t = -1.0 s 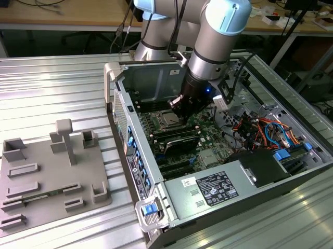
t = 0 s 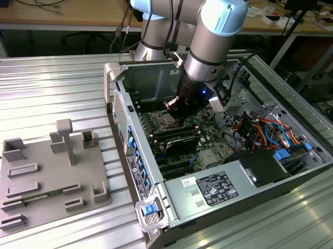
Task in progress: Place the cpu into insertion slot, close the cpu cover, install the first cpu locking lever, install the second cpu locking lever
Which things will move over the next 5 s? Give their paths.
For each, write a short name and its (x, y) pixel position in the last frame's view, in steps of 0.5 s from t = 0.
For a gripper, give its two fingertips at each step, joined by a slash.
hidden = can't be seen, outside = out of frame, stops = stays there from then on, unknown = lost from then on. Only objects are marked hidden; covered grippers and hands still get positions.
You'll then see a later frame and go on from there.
gripper: (179, 122)/(179, 122) (176, 124)/(176, 124) (172, 126)/(172, 126) (169, 126)/(169, 126) (167, 126)/(167, 126) stops

